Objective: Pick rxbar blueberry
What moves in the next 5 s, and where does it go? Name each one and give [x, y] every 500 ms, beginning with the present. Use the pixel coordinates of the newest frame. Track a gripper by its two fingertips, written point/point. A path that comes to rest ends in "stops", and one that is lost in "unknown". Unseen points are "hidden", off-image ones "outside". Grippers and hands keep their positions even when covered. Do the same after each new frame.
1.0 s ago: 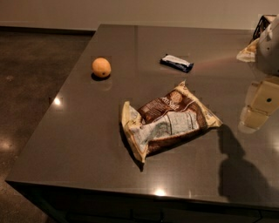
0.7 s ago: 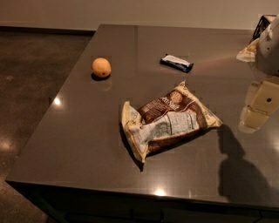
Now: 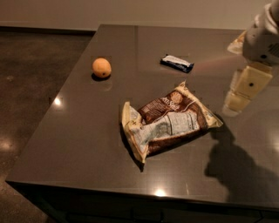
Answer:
robot gripper: [230, 113]/[229, 49] [208, 90]/[216, 37] [188, 70]/[205, 26] [177, 68]/[194, 28] [165, 65]/[184, 30] [164, 65]/[185, 36] [164, 67]/[184, 40] [164, 69]/[183, 44] [163, 72]/[183, 47] [165, 71]/[182, 49] [167, 71]/[180, 51]

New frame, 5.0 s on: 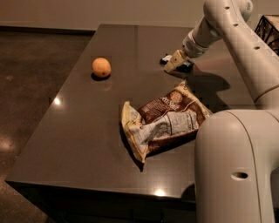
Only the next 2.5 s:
blue and white snack bar: [177, 64] [177, 64] [176, 59] [175, 52] [173, 42] [171, 34]
robot gripper: [167, 71]/[180, 51] [172, 68]/[179, 56] [173, 62]/[177, 53] [172, 55]/[177, 46] [170, 45]/[175, 37] [169, 38]/[173, 30]

